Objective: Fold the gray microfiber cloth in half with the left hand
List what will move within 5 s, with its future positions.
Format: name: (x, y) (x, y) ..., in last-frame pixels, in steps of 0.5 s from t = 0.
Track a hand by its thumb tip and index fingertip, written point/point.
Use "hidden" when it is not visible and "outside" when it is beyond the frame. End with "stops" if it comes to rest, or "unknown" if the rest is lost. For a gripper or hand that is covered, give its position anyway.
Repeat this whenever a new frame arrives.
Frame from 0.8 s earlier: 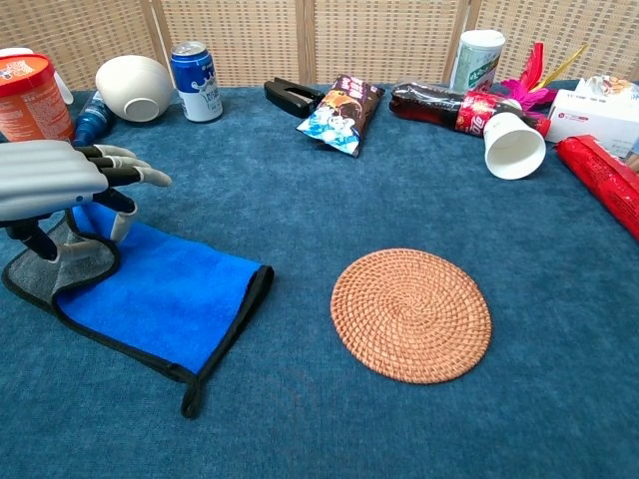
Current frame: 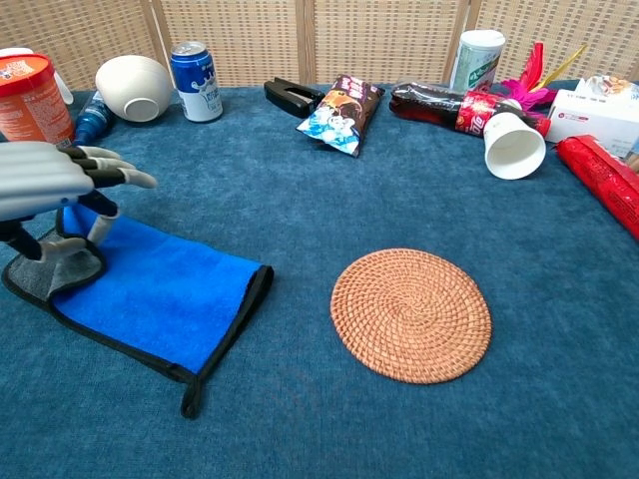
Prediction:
five-fingered robot hand: (83, 243)/(94, 241) (46, 249)/(58, 249) (23, 247)/(35, 247) (9, 250)/(20, 249) (1, 250)/(13, 248) (0, 251)/(33, 230) (6, 250)/(71, 196) (10, 261)/(86, 190) (0, 249)/(61, 183) (0, 220)/(44, 150) outside

